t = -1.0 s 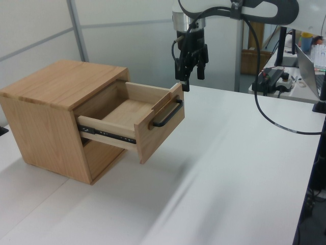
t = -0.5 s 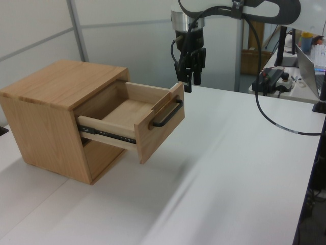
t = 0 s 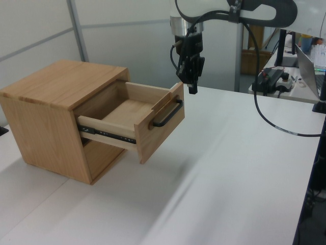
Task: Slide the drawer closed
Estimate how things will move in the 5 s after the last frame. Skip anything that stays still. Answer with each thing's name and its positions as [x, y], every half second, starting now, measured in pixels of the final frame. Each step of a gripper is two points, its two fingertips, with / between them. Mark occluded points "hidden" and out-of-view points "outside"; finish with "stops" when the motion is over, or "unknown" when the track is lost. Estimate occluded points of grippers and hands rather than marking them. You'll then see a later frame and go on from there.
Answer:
wooden drawer with black handle: [133, 117] [133, 117] [132, 117] [124, 115] [102, 110] [84, 106] [81, 105] stops
gripper: [194, 93]/[193, 94] [197, 111]/[196, 111] [186, 120]/[186, 120] [173, 115]/[173, 115] [139, 113]/[139, 113] [116, 112]/[115, 112] [111, 111]/[111, 111] [110, 112]/[110, 112] [138, 106]/[137, 107] [173, 99]/[164, 108] [173, 90]/[163, 105]

